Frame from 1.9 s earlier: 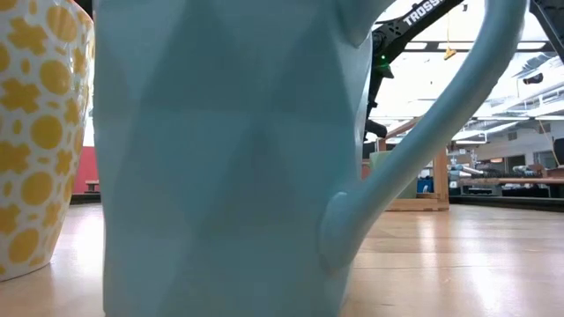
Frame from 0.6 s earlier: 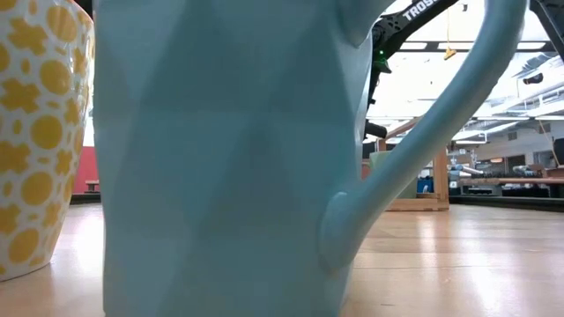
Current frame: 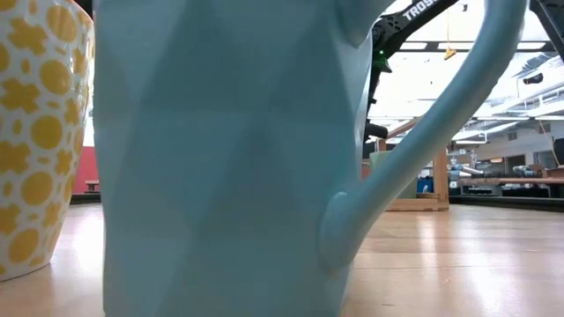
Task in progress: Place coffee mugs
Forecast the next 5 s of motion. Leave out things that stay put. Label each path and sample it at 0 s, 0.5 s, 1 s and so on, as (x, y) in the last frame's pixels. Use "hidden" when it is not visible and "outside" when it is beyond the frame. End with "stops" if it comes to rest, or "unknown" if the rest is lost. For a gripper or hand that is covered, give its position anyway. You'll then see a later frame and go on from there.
white mug with yellow pattern: (28, 134) (28, 134) (28, 134) (28, 134) (29, 133) (29, 133) (30, 132) (18, 115) (7, 99) (95, 70) hidden

